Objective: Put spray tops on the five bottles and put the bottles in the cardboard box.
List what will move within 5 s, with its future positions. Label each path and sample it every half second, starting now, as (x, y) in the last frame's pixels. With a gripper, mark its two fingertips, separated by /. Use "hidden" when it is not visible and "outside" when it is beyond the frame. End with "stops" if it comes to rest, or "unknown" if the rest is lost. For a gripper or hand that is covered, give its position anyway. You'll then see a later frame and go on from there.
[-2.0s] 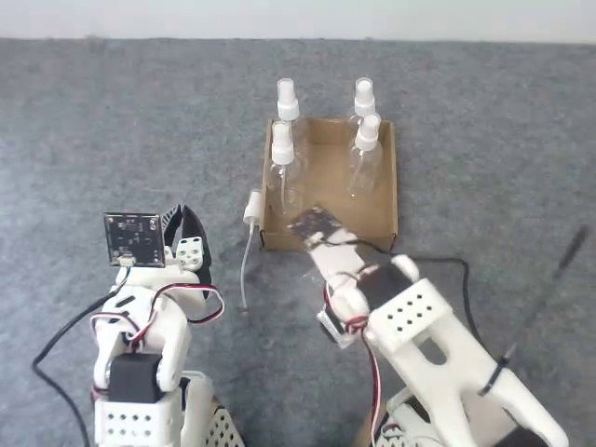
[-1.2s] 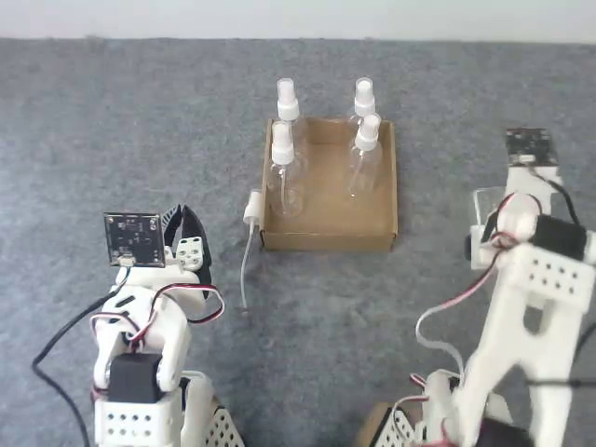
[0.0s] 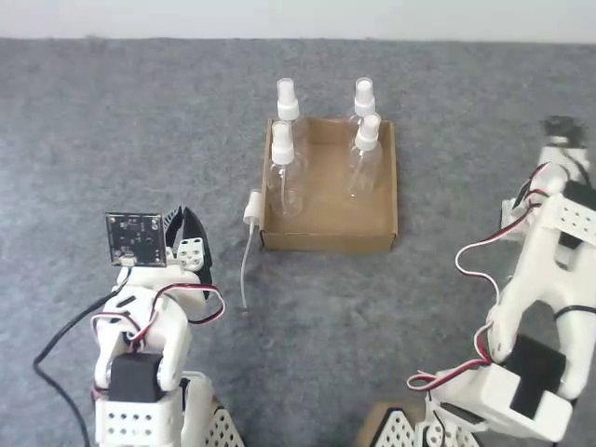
clear plastic bottle: (523, 270) (524, 282) (518, 287) (517, 283) (512, 271) (509, 274) (507, 277) (495, 279) (500, 282) (514, 293) (525, 304)
right gripper: (515, 251)/(553, 258) (526, 277)/(552, 251) (544, 290)/(567, 260) (535, 285)/(561, 257) (505, 281)/(531, 254) (504, 277)/(528, 250) (504, 274)/(524, 245) (514, 287)/(525, 258) (506, 293)/(515, 262) (502, 301)/(514, 271) (500, 289)/(532, 278)

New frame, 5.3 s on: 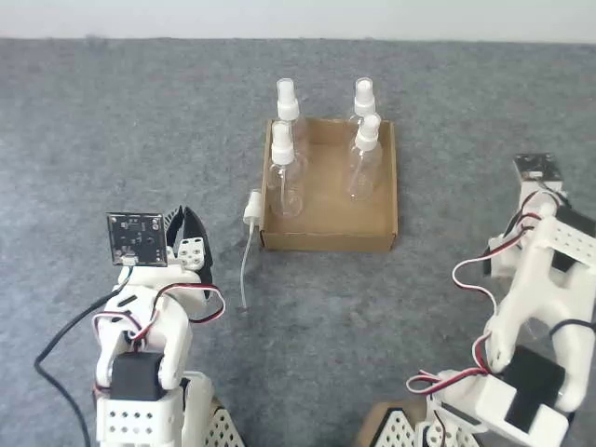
white spray top with tube: (250, 229) (250, 229) (250, 229) (250, 229) (250, 229) (250, 229) (250, 229) (250, 229) (242, 230) (226, 230) (216, 232)
left gripper: (182, 206)/(186, 206) (182, 206)/(186, 206) (182, 206)/(186, 206) (179, 198)/(184, 198) (176, 189)/(181, 189) (194, 188)/(214, 190) (216, 194)/(252, 197) (226, 191)/(258, 194) (231, 195)/(258, 198) (224, 196)/(248, 198) (218, 198)/(237, 201)
right gripper: (499, 281)/(543, 281) (498, 285)/(540, 275) (497, 290)/(536, 269) (497, 277)/(539, 263) (499, 260)/(544, 257) stops

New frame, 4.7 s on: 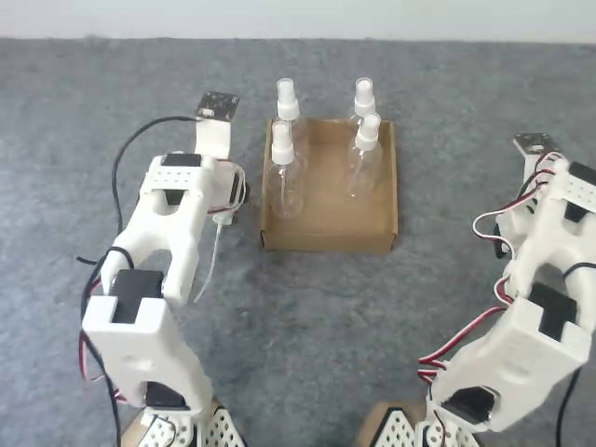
white spray top with tube: (219, 230) (214, 233) (203, 239) (194, 251) (195, 255) (195, 255) (195, 255) (196, 257) (194, 256) (188, 248) (181, 236)
left gripper: (218, 194)/(242, 197) (217, 201)/(233, 204) (203, 204)/(215, 207) (187, 210)/(198, 212) (189, 215)/(200, 217) (189, 215)/(200, 217) (189, 215)/(200, 217) (189, 216)/(200, 218) (186, 214)/(197, 215) (180, 206)/(193, 206) (171, 196)/(188, 194)
right gripper: (500, 258)/(545, 256) (501, 259)/(545, 256) (502, 262)/(544, 256) (503, 267)/(543, 256) (506, 274)/(537, 255) (504, 275)/(534, 257) (511, 261)/(541, 244) (475, 233)/(509, 217) (386, 254)/(416, 231) (330, 268)/(358, 242) (304, 269)/(332, 243)

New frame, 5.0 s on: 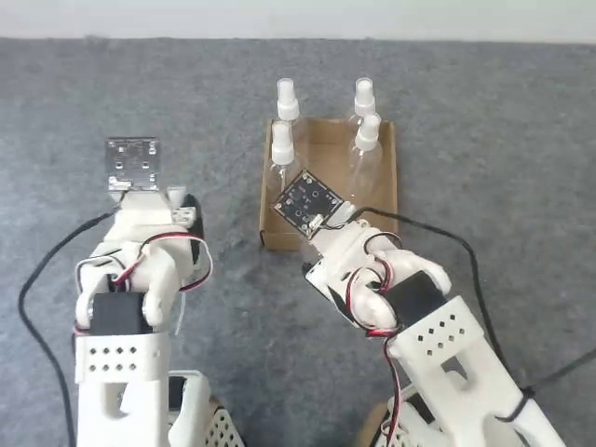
clear plastic bottle: (323, 262) (304, 274) (304, 274) (288, 273) (272, 273) (259, 272) (261, 274) stops
white spray top with tube: (181, 236) (171, 228) (163, 211) (172, 197) (182, 182) (189, 170) (203, 170) (212, 175) (201, 167) (219, 177) (233, 188)
left gripper: (171, 196)/(188, 194) (159, 190)/(177, 188) (146, 174)/(168, 171) (151, 161)/(173, 156) (156, 147)/(178, 140) (159, 136)/(182, 128) (175, 135)/(197, 127) (188, 141)/(209, 133) (175, 132)/(197, 123) (197, 141)/(220, 134) (215, 151)/(238, 147)
right gripper: (304, 269)/(332, 243) (288, 281)/(315, 254) (288, 281)/(315, 254) (272, 283)/(300, 254) (256, 285)/(286, 253) (243, 285)/(273, 251) (245, 288)/(274, 252) stops

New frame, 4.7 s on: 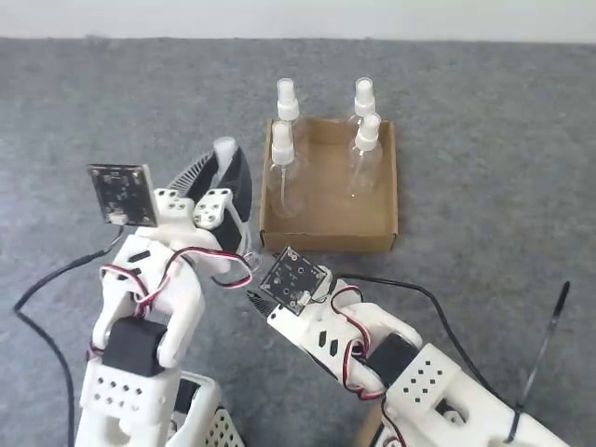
clear plastic bottle: (263, 277) (263, 277) (263, 277) (263, 277) (263, 278) (264, 275) (264, 260) (265, 259) (268, 257) (274, 253) (292, 240)
white spray top with tube: (234, 187) (233, 188) (232, 189) (216, 171) (227, 180) (231, 198) (235, 204) (249, 219) (261, 230) (267, 225) (286, 210)
left gripper: (215, 151)/(238, 146) (214, 152)/(237, 148) (213, 153)/(237, 149) (191, 136)/(215, 129) (203, 144)/(228, 139) (211, 163)/(235, 161) (214, 165)/(238, 164) (213, 160)/(235, 161) (210, 159)/(229, 161) (199, 169)/(216, 172) (202, 190)/(223, 195)
right gripper: (247, 291)/(276, 255) (247, 291)/(276, 255) (247, 291)/(276, 255) (247, 291)/(276, 255) (247, 292)/(276, 256) (248, 288)/(277, 252) (247, 266)/(280, 233) (247, 264)/(281, 232) (249, 262)/(283, 230) (253, 256)/(290, 227) (268, 241)/(308, 213)

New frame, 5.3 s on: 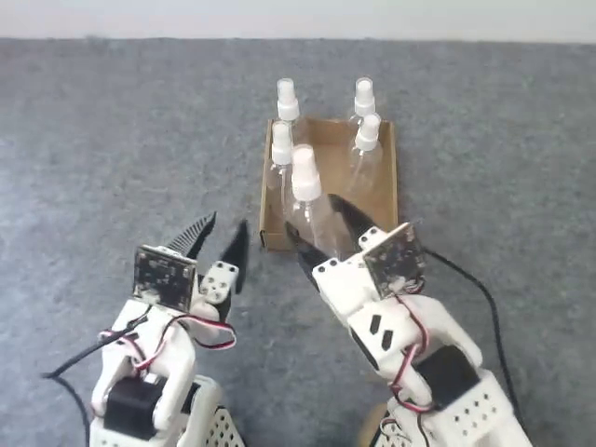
clear plastic bottle: (315, 225) (268, 177) (287, 189) (322, 182) (388, 175) (371, 181) (355, 184) (348, 192) stops
white spray top with tube: (309, 190) (259, 141) (277, 156) (319, 151) (392, 142) (373, 152) (354, 156) (347, 165) stops
left gripper: (216, 211)/(245, 219) (226, 215)/(282, 239) (233, 214)/(287, 241) (231, 214)/(287, 237) (203, 210)/(223, 213) (186, 199)/(193, 199) stops
right gripper: (285, 222)/(330, 194) (243, 183)/(288, 156) (258, 196)/(304, 169) (289, 184)/(340, 162) (360, 167)/(411, 158) (344, 171)/(392, 161) (329, 178)/(373, 166) (325, 188)/(367, 176) stops

